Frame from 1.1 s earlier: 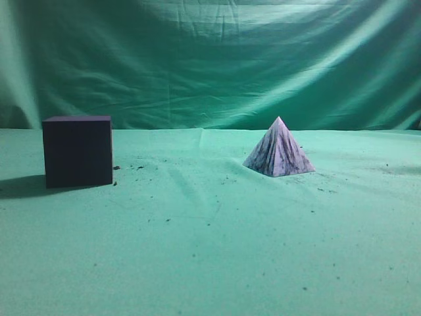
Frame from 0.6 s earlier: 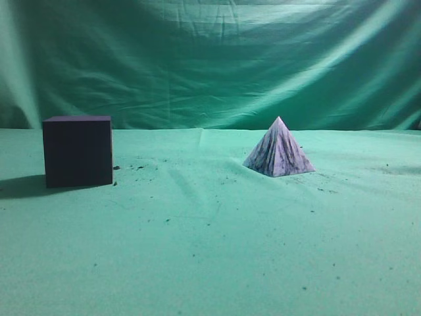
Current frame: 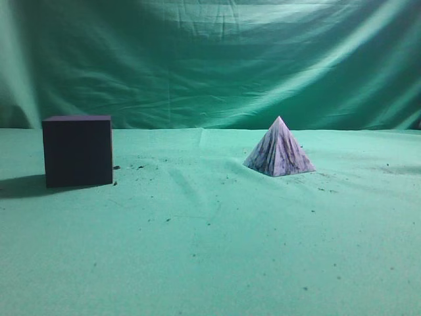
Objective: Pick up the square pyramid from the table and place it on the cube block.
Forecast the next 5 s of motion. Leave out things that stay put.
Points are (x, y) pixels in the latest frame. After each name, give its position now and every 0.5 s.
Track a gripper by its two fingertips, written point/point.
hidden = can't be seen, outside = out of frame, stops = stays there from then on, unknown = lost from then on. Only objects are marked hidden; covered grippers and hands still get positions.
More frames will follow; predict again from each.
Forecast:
marbled purple square pyramid: (279, 151) (279, 151) (279, 151) (279, 151) (279, 151) (279, 151) (279, 151) (284, 151) (287, 151) (277, 75) hidden
black two-finger gripper: outside outside outside (287, 49)/(311, 58) (273, 78)/(308, 85) (248, 130)/(302, 132) (249, 165)/(305, 164) (260, 170)/(310, 164) (266, 171)/(310, 164) (258, 95)/(297, 88) outside

